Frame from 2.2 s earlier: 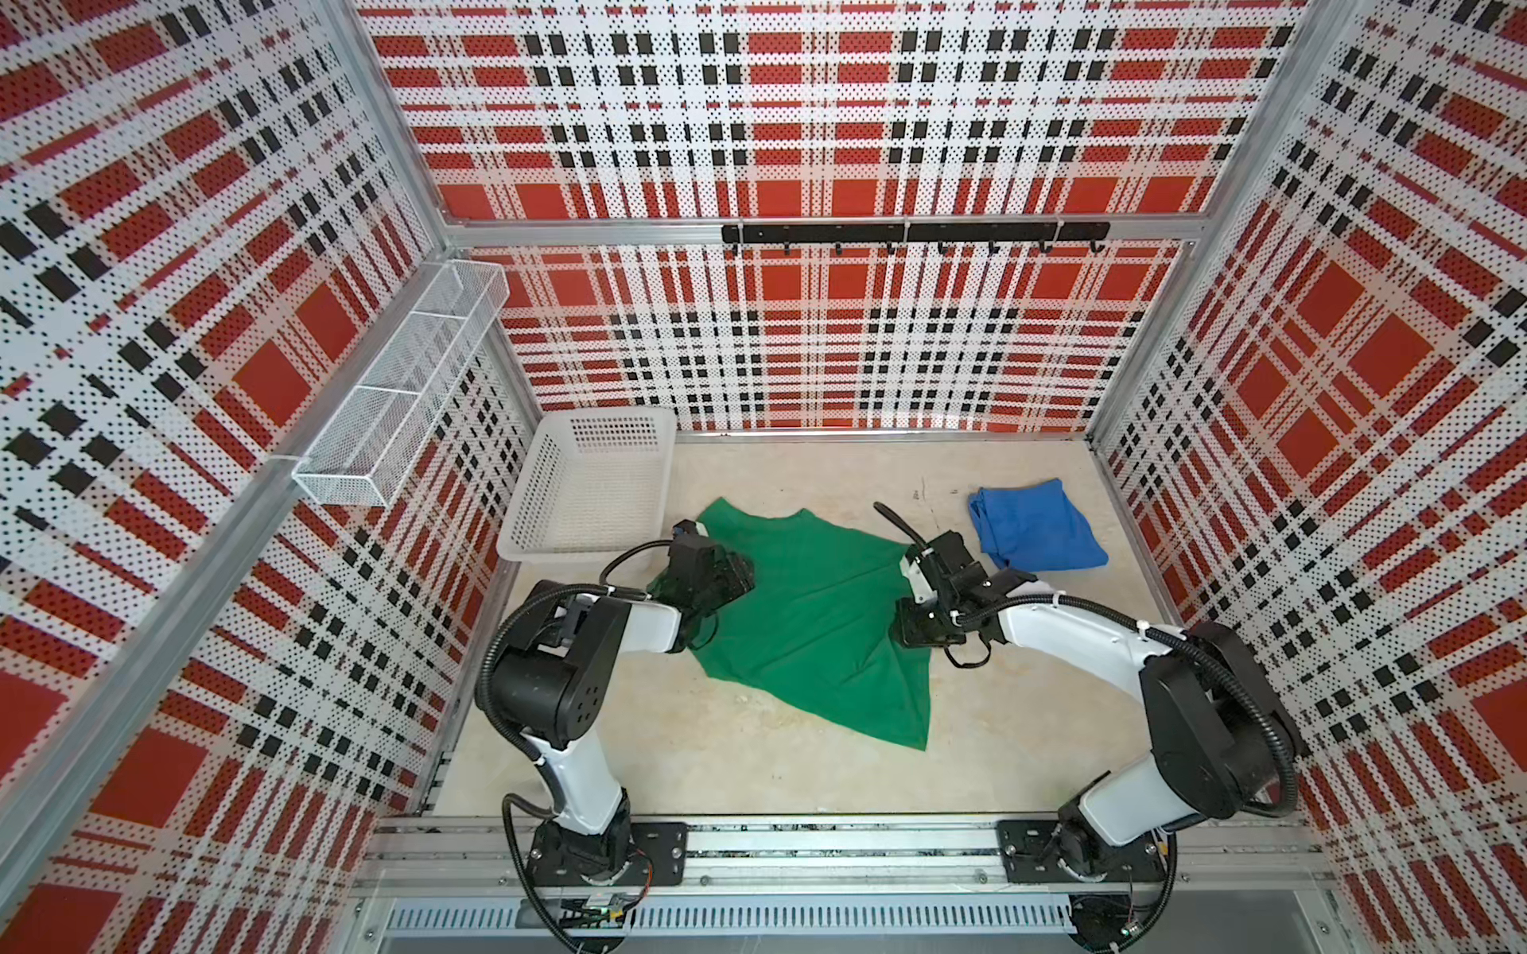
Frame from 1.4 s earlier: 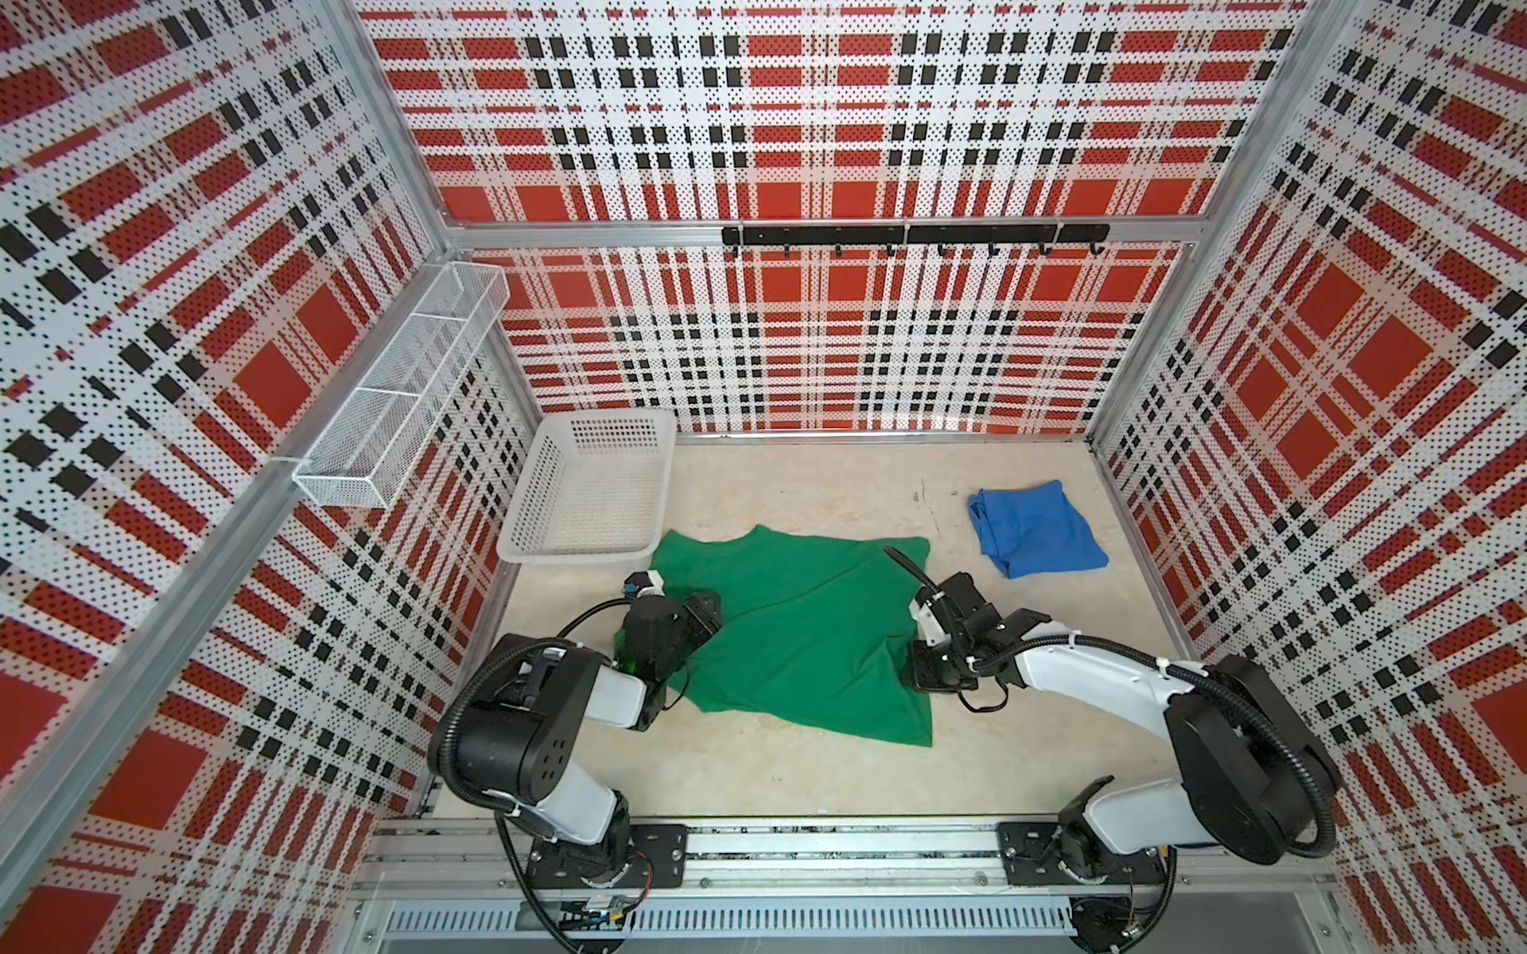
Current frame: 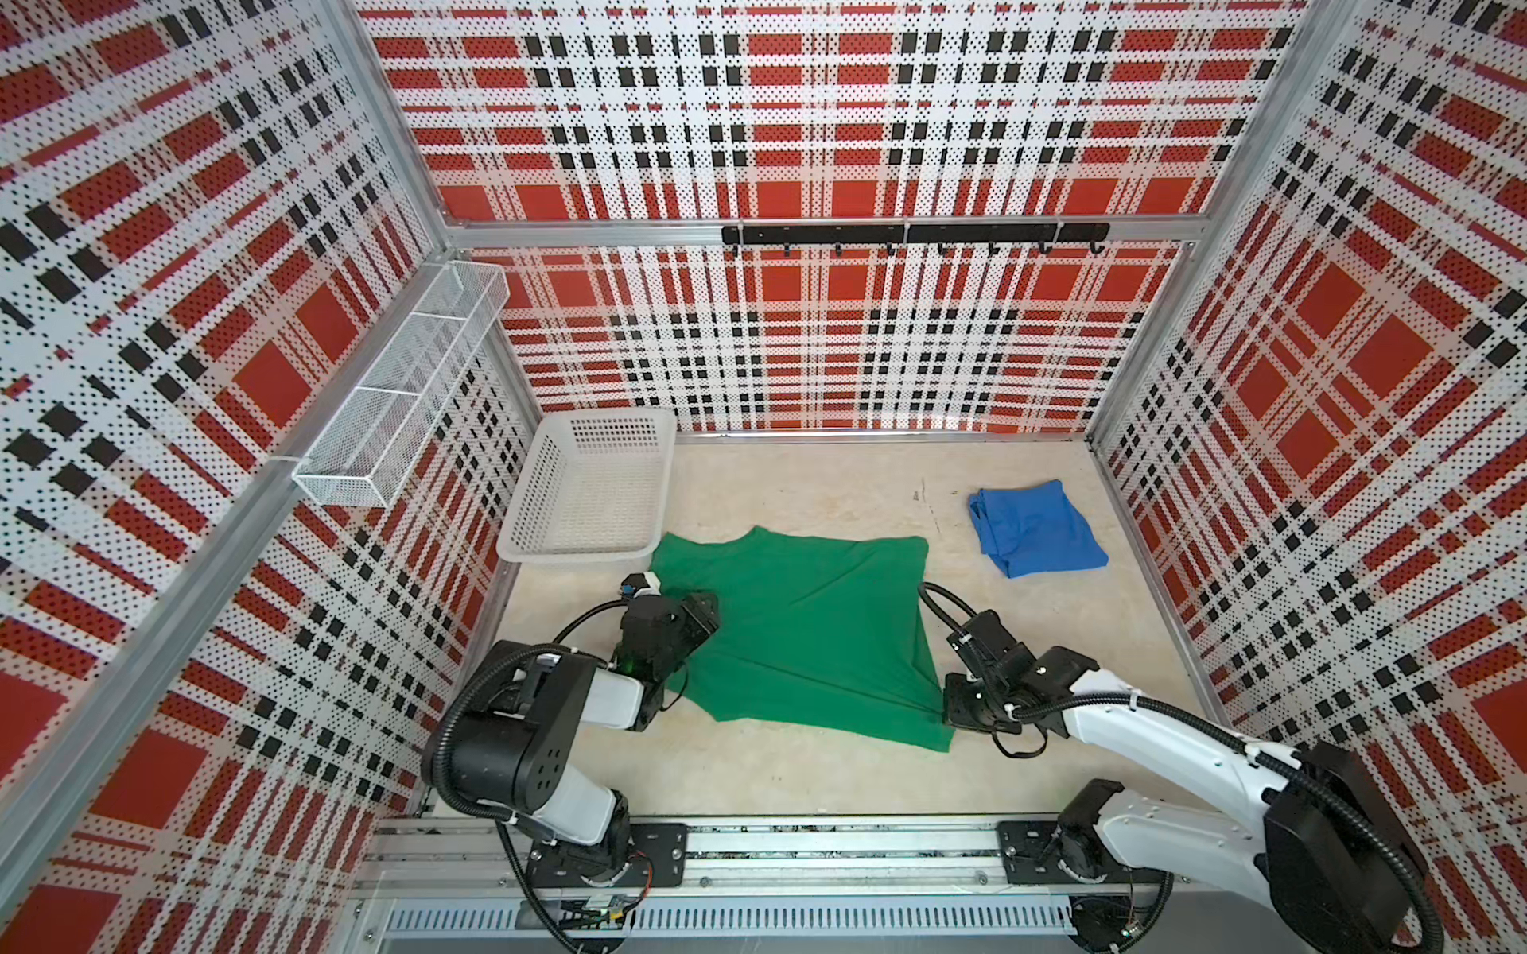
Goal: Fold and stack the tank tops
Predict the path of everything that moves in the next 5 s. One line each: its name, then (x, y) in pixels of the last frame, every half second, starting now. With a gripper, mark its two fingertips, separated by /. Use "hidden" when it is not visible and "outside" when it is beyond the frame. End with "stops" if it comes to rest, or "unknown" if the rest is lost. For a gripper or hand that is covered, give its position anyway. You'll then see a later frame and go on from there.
robot's left gripper: (692, 618)/(713, 599) (690, 620)/(712, 601) (688, 622)/(710, 602) (688, 622)/(709, 603) (688, 622)/(709, 603) (685, 623)/(706, 603) (684, 623)/(706, 603) (684, 623)/(706, 603) (682, 624)/(704, 604) (677, 608)/(703, 586) (762, 537)/(789, 527)
robot's right gripper: (953, 711)/(956, 712) (921, 666)/(943, 668) (881, 617)/(901, 618) (842, 598)/(859, 593) (912, 585)/(930, 587) (893, 560)/(896, 560) (854, 530)/(876, 529) (907, 578)/(922, 578) (929, 652)/(936, 652) (986, 661)/(993, 663) (911, 553)/(916, 554)

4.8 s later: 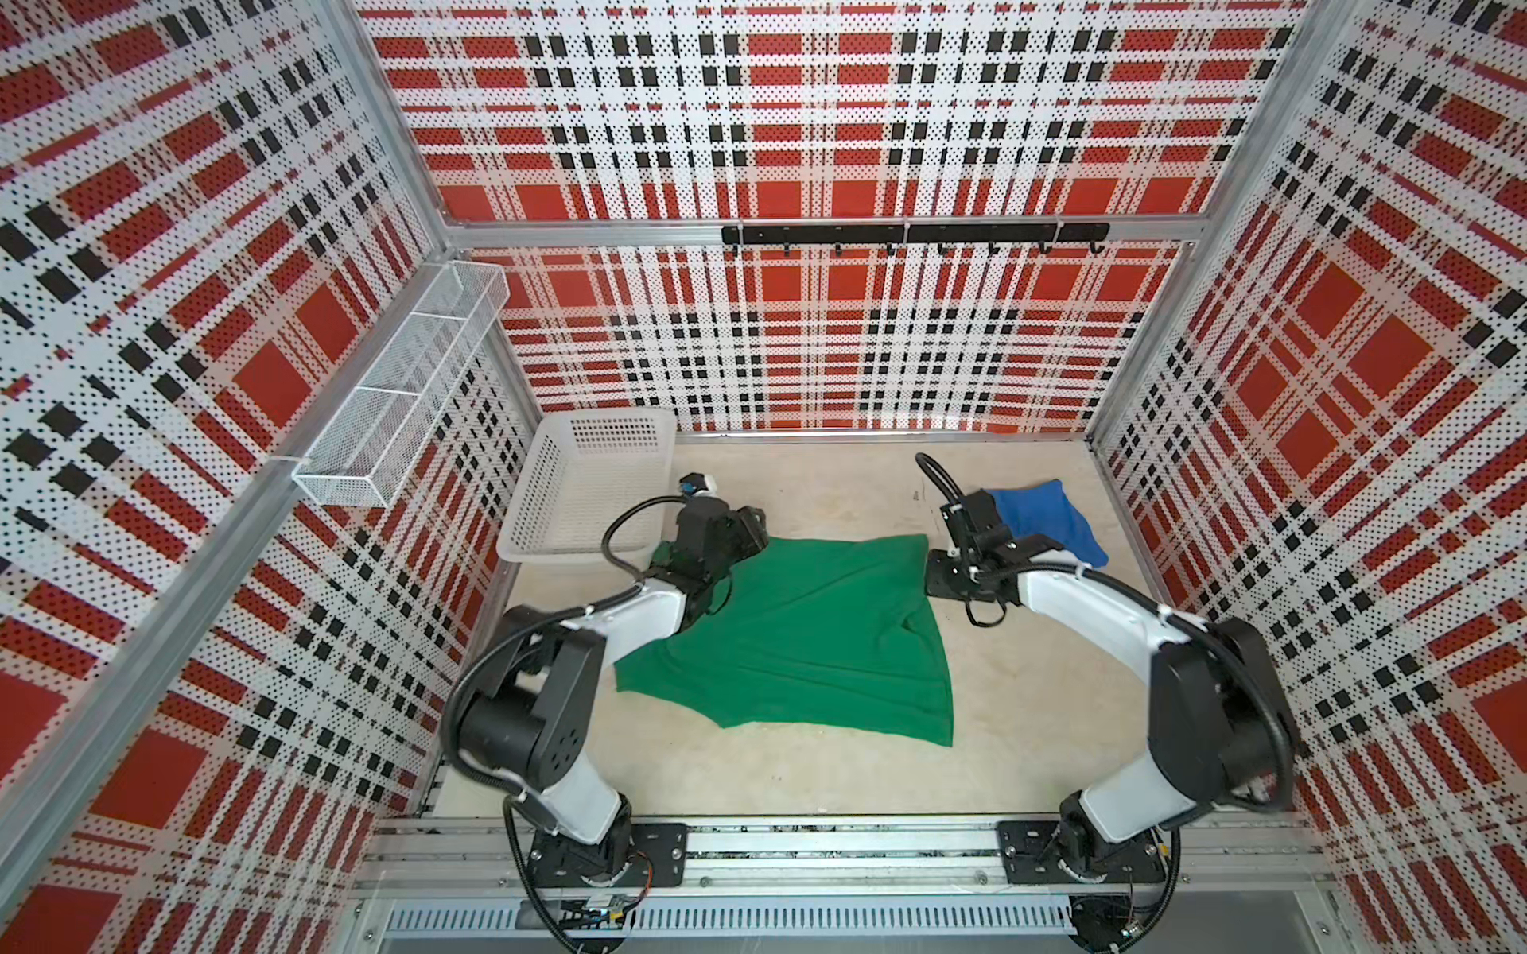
green tank top: (797, 634) (797, 630) (808, 609) stops
robot's left gripper: (735, 527)/(763, 515) (774, 534)/(797, 523) (761, 529)/(783, 515) (760, 528)/(781, 514) (746, 528)/(767, 514) (740, 527)/(761, 512) (744, 527)/(765, 513) (738, 520)/(778, 500) (730, 601)/(767, 589) (748, 714)/(773, 699) (753, 701)/(771, 689)
robot's right gripper: (937, 580)/(941, 581) (901, 550)/(907, 551) (892, 493)/(901, 495) (905, 515)/(916, 515) (925, 578)/(941, 580) (915, 556)/(925, 557) (901, 570)/(917, 571) (919, 558)/(959, 562) (952, 649)/(984, 654) (963, 655)/(993, 663) (956, 660)/(977, 666)

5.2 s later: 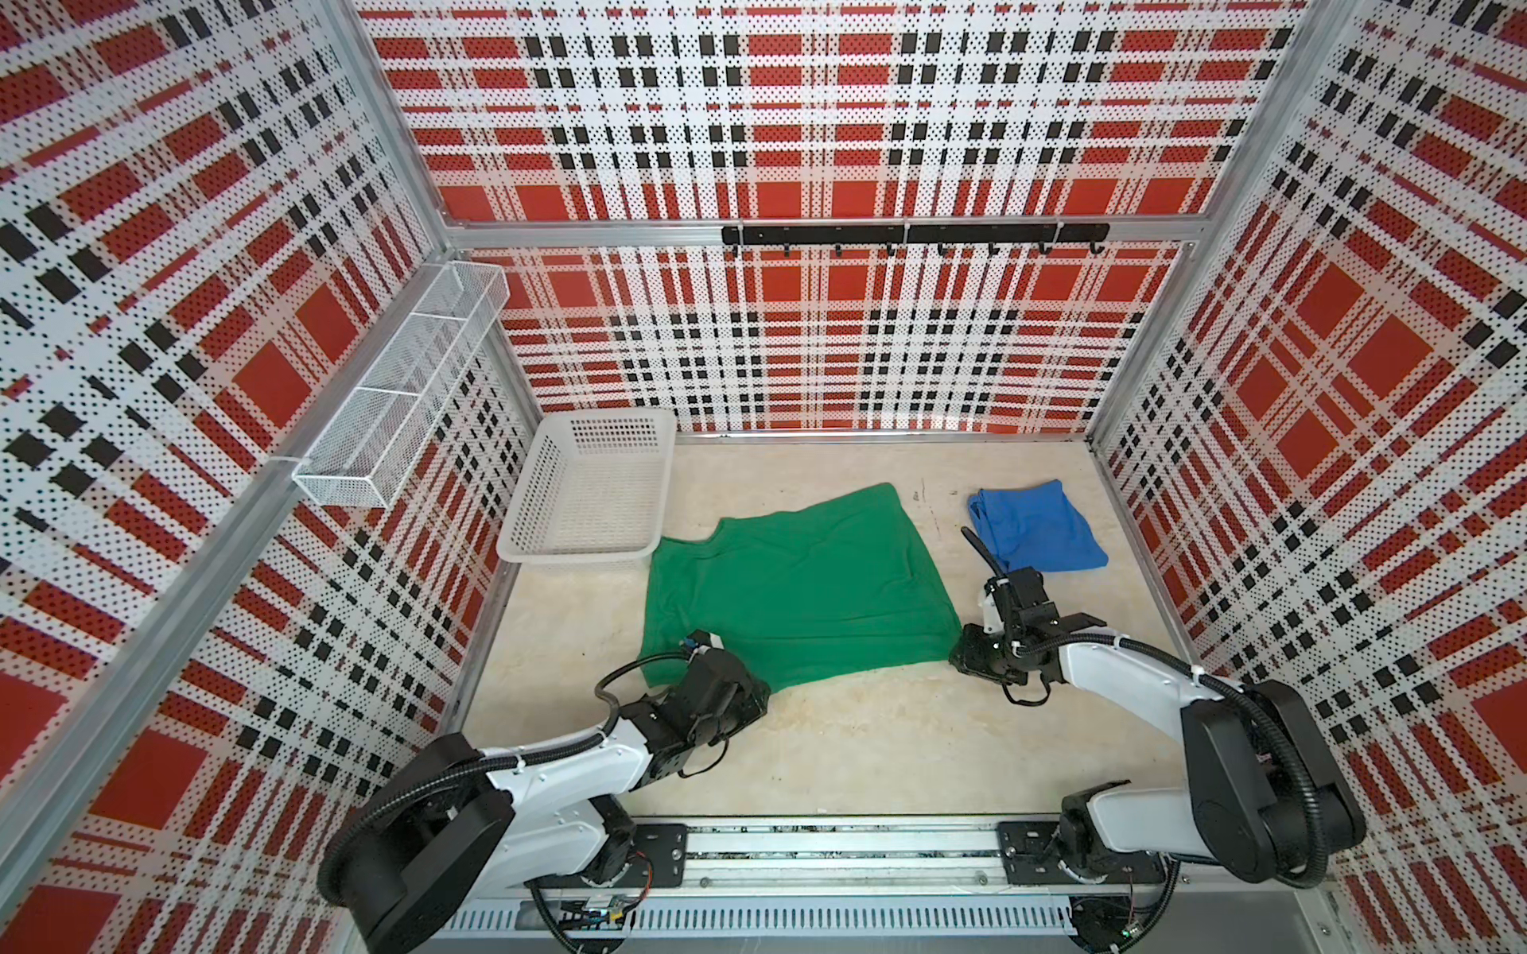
green tank top: (804, 599) (804, 599) (809, 606) (811, 603) (809, 594) (809, 594) (809, 592) (809, 590) (811, 597) (816, 633) (797, 646)
robot's left gripper: (754, 697)/(768, 688) (757, 692)/(758, 691) (756, 695)/(757, 695) (751, 677)/(752, 676) (738, 638)/(740, 637) (743, 609)/(744, 609) (735, 583)/(754, 581) (772, 586)/(795, 583) (763, 606)/(783, 601) (760, 665)/(780, 661) (750, 546)/(773, 545)
robot's right gripper: (952, 658)/(971, 665) (964, 656)/(966, 656) (972, 692)/(974, 692) (977, 687)/(979, 688) (979, 648)/(981, 649) (966, 605)/(968, 606) (949, 576)/(963, 577) (913, 584)/(922, 585) (935, 604)/(943, 605) (967, 654)/(979, 656) (940, 556)/(966, 555)

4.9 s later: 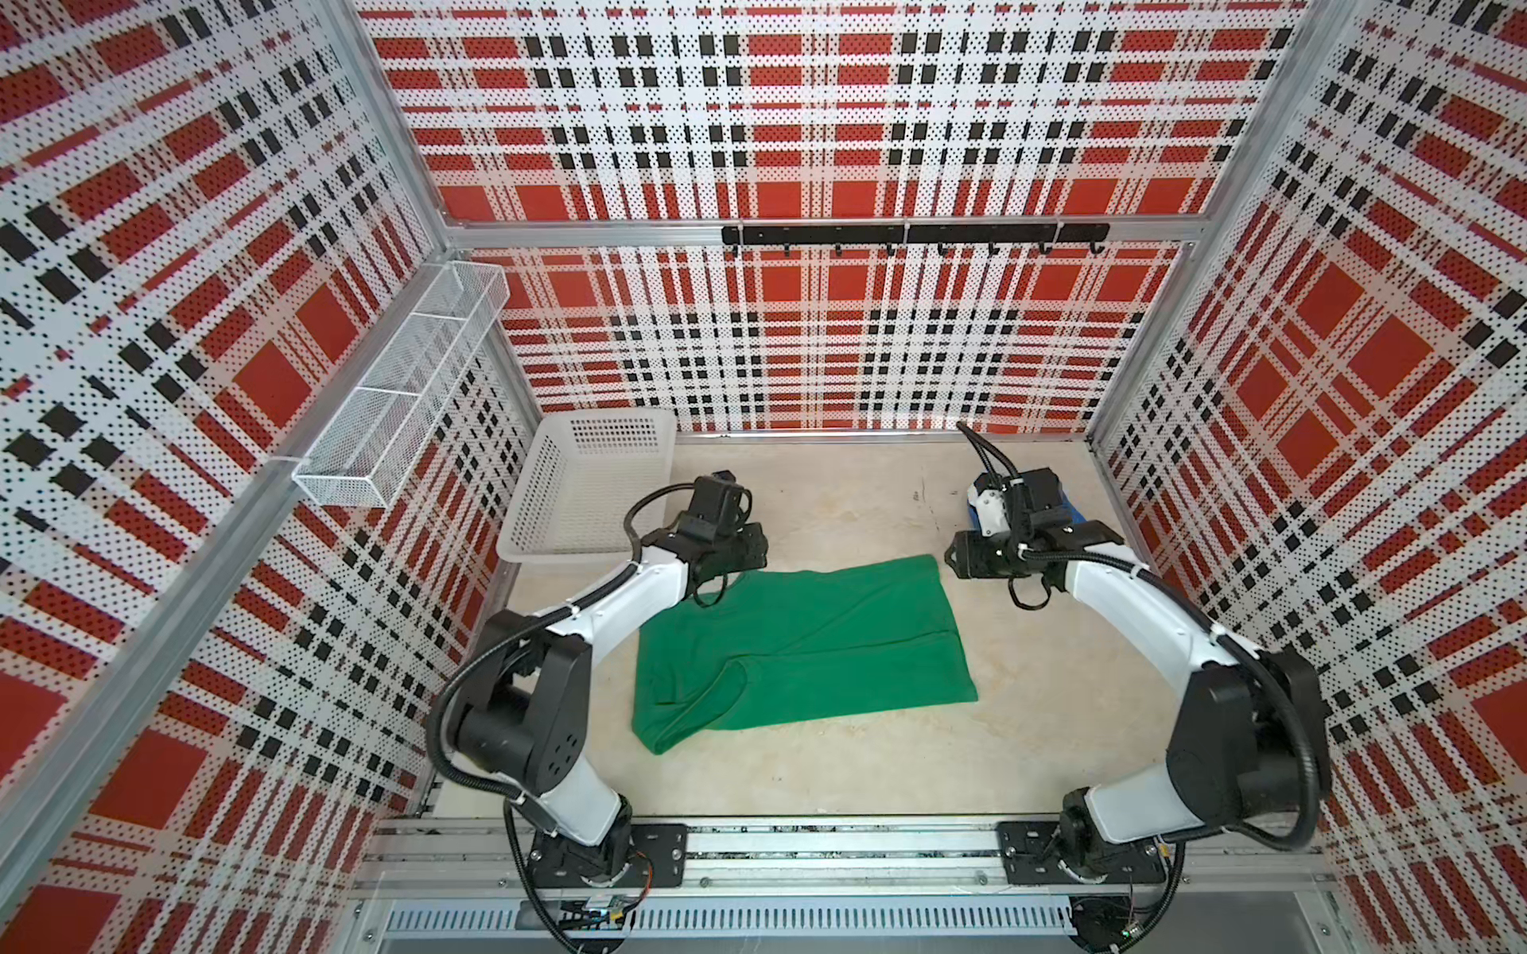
robot's left gripper: (747, 550)/(769, 547) (742, 566)/(765, 566) (741, 572)/(762, 573) (751, 567)/(755, 567) (748, 563)/(752, 563) (745, 555)/(749, 555) (738, 595)/(742, 594) (738, 638)/(742, 638) (722, 631)/(749, 626) (751, 639)/(773, 636) (732, 636)/(753, 631)
robot's right gripper: (946, 558)/(974, 557) (930, 546)/(953, 543) (923, 555)/(944, 553) (927, 556)/(929, 556) (930, 535)/(932, 534) (948, 553)/(950, 551) (951, 566)/(953, 565) (963, 589)/(965, 588) (965, 591)/(993, 580) (934, 606)/(944, 605) (947, 641)/(954, 642)

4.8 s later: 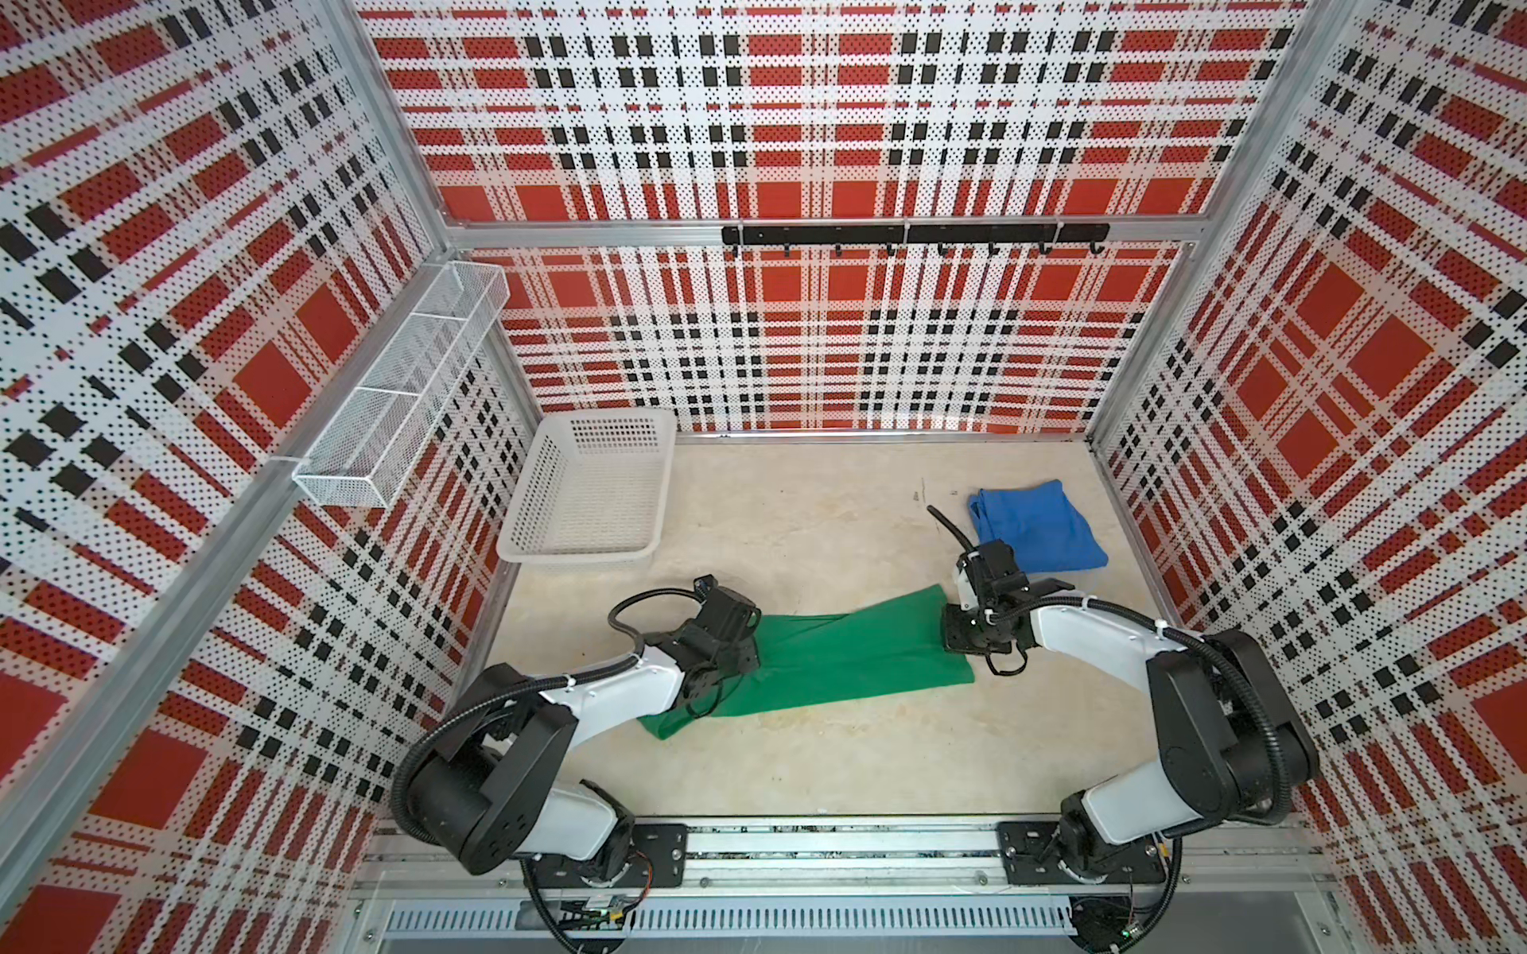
green tank top: (806, 661) (806, 639) (818, 626) (841, 627) (844, 629) (838, 614) stops
robot's left gripper: (727, 651)/(748, 645) (747, 609)/(768, 605) (782, 558)/(803, 559) (816, 537)/(846, 544) (767, 538)/(793, 538) (799, 520)/(821, 519) (800, 515)/(838, 517) (752, 577)/(791, 575) (776, 714)/(805, 704) (790, 736)/(808, 725) (803, 732)/(804, 731)
robot's right gripper: (944, 639)/(952, 639) (944, 646)/(950, 648) (896, 721)/(907, 721) (904, 655)/(907, 655) (896, 674)/(898, 674) (882, 707)/(884, 707) (888, 695)/(909, 700) (903, 699)/(917, 704) (908, 717)/(925, 721) stops

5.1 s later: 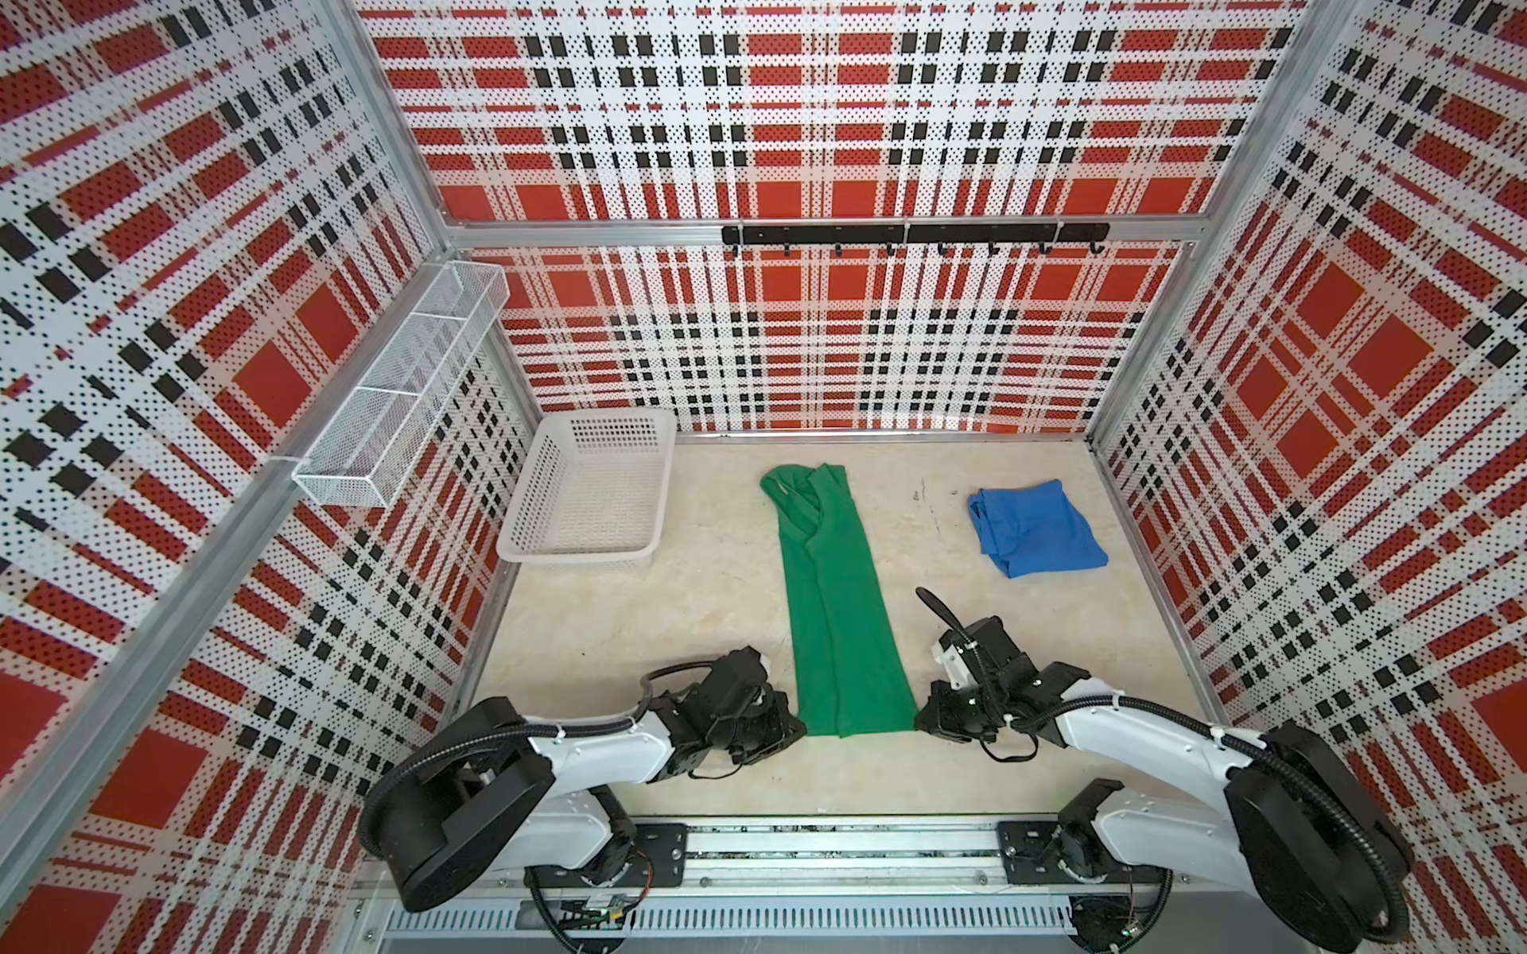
green tank top: (837, 603) (839, 605) (837, 587) (835, 575) (835, 563) (835, 563) (835, 563) (831, 591) (825, 636) stops
robot's left gripper: (803, 733)/(805, 732) (811, 738)/(812, 737) (799, 679)/(800, 679) (786, 626)/(788, 626) (788, 579)/(789, 579) (770, 539)/(797, 532) (798, 586)/(825, 581) (805, 624)/(830, 623) (782, 663)/(811, 661) (763, 693)/(787, 683) (776, 678)/(794, 668)
robot's right gripper: (917, 724)/(919, 725) (917, 729)/(920, 729) (911, 671)/(913, 671) (895, 601)/(897, 600) (879, 554)/(881, 553) (891, 537)/(916, 530) (877, 571)/(902, 569) (877, 620)/(891, 619) (893, 664)/(915, 663) (878, 626)/(900, 622) (865, 630)/(884, 627)

